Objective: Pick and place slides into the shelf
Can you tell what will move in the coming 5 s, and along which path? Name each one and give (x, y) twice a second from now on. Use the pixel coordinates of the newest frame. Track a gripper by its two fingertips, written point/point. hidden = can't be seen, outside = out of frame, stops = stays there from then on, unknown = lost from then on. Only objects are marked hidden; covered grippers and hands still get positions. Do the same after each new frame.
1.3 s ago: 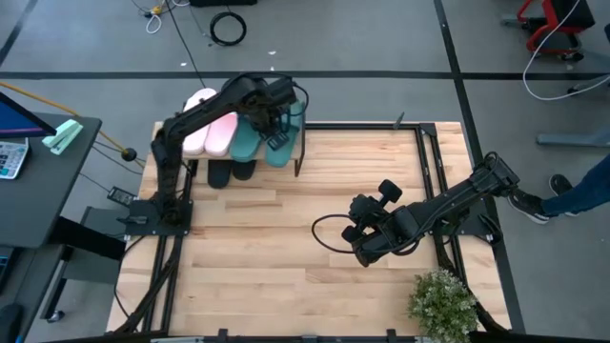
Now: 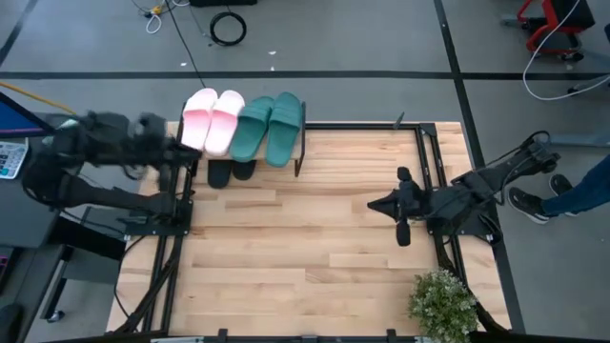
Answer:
robot's left gripper: (204, 152)/(204, 154) (226, 178)/(226, 180) (233, 193)/(233, 195) (237, 199)/(237, 201) (240, 201)/(240, 202) stops
robot's right gripper: (367, 205)/(367, 205) (373, 211)/(373, 210) (373, 217)/(373, 217) (374, 216)/(374, 215) (374, 216)/(374, 216) (373, 218)/(373, 218) (372, 218)/(372, 218) (374, 216)/(374, 215) (375, 217)/(375, 216) stops

